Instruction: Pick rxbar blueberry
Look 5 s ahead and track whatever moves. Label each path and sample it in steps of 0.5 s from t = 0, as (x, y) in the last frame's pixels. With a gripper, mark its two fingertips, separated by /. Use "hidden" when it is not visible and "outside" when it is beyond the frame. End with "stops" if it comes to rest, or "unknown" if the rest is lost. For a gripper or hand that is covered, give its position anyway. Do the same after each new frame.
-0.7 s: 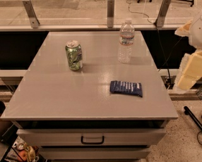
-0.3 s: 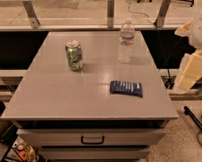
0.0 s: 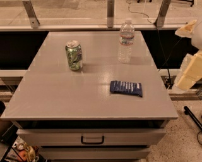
robot gripper: (176, 33)/(175, 91) (173, 38)/(168, 92) (167, 44)/(160, 93) (160, 50)/(150, 96) (152, 56)/(141, 98) (150, 58)/(139, 99) (146, 60)/(135, 98) (143, 62)/(131, 99) (140, 67)/(128, 103) (138, 71)/(125, 108) (133, 75)/(122, 108)

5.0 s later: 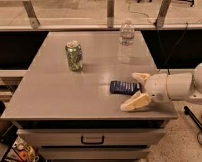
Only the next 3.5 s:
dark blue snack bar: (126, 88) (125, 89) (124, 89) (123, 89) (125, 88) (128, 83) (131, 76) (134, 72)
robot gripper: (133, 75)/(122, 108) (129, 77)/(120, 102) (126, 80)/(120, 97) (125, 81)/(121, 93) (127, 79)/(122, 91) (130, 75)/(126, 87) (134, 68)/(129, 81) (136, 64)/(132, 77)

